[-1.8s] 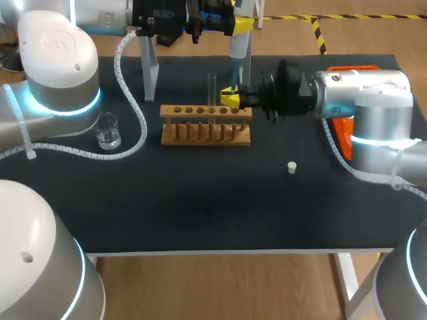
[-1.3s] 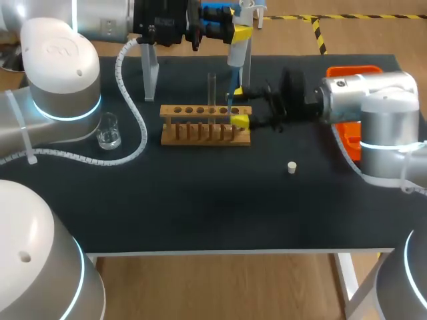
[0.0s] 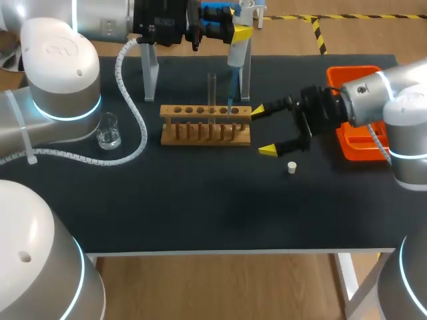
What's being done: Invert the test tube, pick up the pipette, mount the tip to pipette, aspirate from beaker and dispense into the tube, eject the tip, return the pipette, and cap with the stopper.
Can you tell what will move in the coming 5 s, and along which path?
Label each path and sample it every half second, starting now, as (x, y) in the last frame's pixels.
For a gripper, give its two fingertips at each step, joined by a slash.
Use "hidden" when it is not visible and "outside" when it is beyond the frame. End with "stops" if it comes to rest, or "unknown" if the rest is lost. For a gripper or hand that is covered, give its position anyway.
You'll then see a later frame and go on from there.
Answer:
white and blue pipette: (241, 30) (184, 36) (126, 42) (106, 41) (95, 39) (83, 37) stops
blue pipette tip: (232, 92) (182, 94) (132, 97) (115, 95) (106, 93) (97, 91) stops
robot's left gripper: (250, 21)/(252, 29) (204, 21)/(206, 29) (134, 32)/(136, 39) (88, 33)/(90, 40) stops
robot's right gripper: (257, 150)/(248, 120) (256, 150)/(248, 120) (256, 150)/(248, 120) (256, 150)/(248, 120) (256, 150)/(248, 120) (256, 150)/(248, 120) (256, 150)/(248, 120) (231, 149)/(227, 120) (186, 151)/(189, 123) (159, 154)/(165, 127) (145, 155)/(152, 129)

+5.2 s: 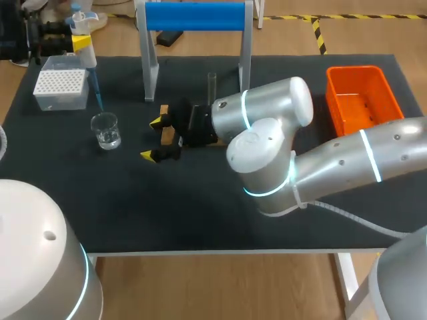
white and blue pipette: (83, 37) (83, 37) (83, 37) (85, 42) (88, 47) (90, 55) (92, 64) (93, 73) (94, 77) stops
blue pipette tip: (97, 91) (97, 91) (97, 91) (99, 94) (100, 97) (102, 103) (102, 109) (103, 115) stops
robot's left gripper: (89, 30)/(91, 37) (89, 30)/(91, 37) (89, 30)/(90, 37) (89, 30)/(90, 37) (94, 37)/(95, 45) (96, 48)/(97, 56) (98, 57)/(99, 64) (99, 65)/(100, 73) (100, 71)/(102, 78) stops

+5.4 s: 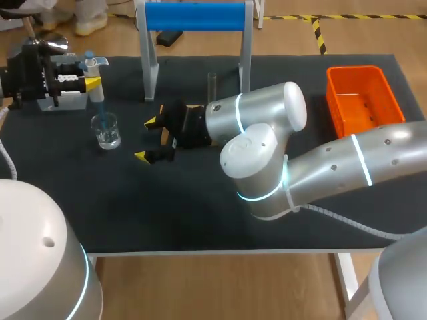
robot's right gripper: (135, 156)/(143, 129) (135, 156)/(143, 129) (132, 157)/(140, 130) (136, 148)/(140, 117) (146, 108)/(150, 74) (155, 78)/(154, 43) (147, 74)/(141, 41) (141, 65)/(139, 36) (117, 51)/(116, 39) (94, 44)/(94, 44) (86, 47)/(86, 47)

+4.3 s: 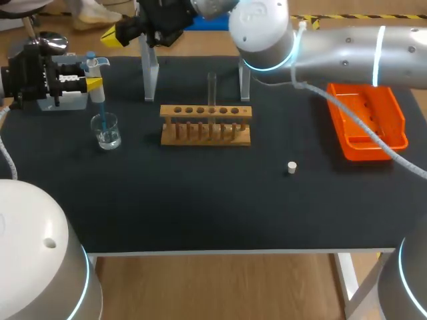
robot's right gripper: (102, 44)/(102, 43) (87, 46)/(87, 46) (87, 48)/(87, 48) (87, 50)/(87, 50) (85, 52)/(85, 52) (85, 54)/(85, 54) (86, 58)/(86, 58) (88, 63)/(88, 63) (86, 59)/(86, 59) (90, 48)/(90, 41) (153, 57)/(150, 28)

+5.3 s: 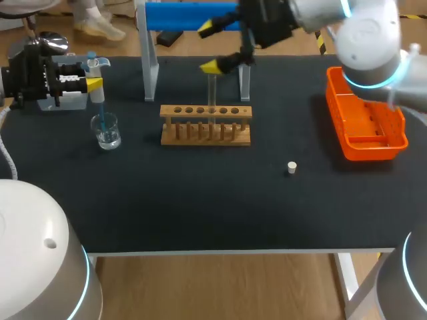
robot's right gripper: (199, 69)/(196, 38) (249, 80)/(245, 51) (251, 93)/(245, 65) (234, 98)/(228, 72) (220, 97)/(214, 73) (207, 99)/(201, 76) (199, 100)/(194, 77) (198, 103)/(193, 80) (200, 103)/(196, 79) stops

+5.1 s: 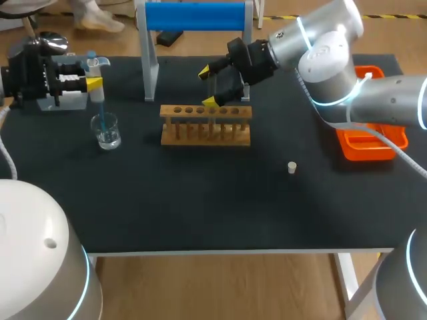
white and blue pipette: (95, 77) (88, 60) (98, 30) (147, 6) (170, 1) (170, 1) (190, 0) (210, 0) (218, 0) stops
blue pipette tip: (102, 117) (94, 103) (103, 80) (147, 51) (169, 45) (169, 45) (189, 43) (206, 39) (214, 37) (214, 41) (215, 46)
robot's left gripper: (100, 71)/(102, 78) (91, 53)/(93, 61) (102, 22)/(105, 31) outside outside outside outside outside outside outside outside

